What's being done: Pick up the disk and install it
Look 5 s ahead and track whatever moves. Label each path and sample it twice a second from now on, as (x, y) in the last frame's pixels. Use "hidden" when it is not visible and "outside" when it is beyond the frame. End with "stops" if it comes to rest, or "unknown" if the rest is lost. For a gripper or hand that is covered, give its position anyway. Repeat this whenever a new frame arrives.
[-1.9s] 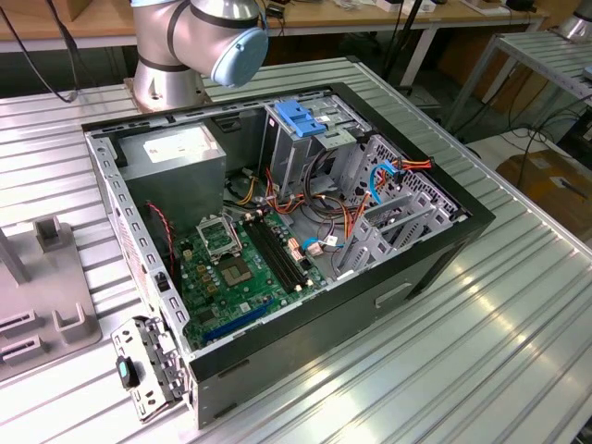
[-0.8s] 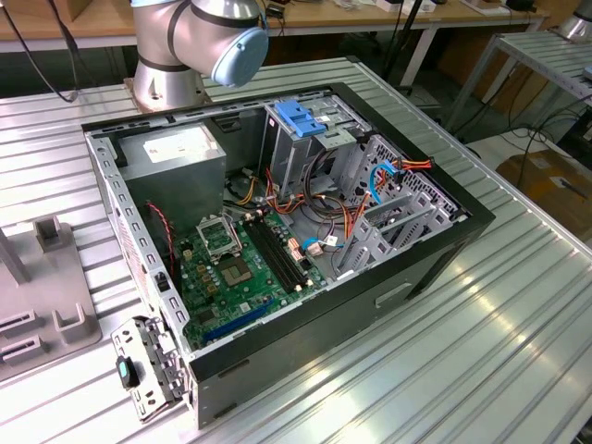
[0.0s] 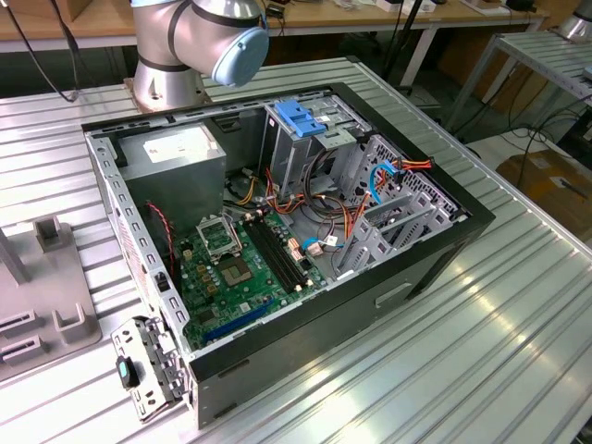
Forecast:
hard disk in blue caddy: hidden hidden hidden (2, 135) (4, 130) (6, 124) (8, 115) (11, 106) (17, 95) (23, 84) (30, 72)

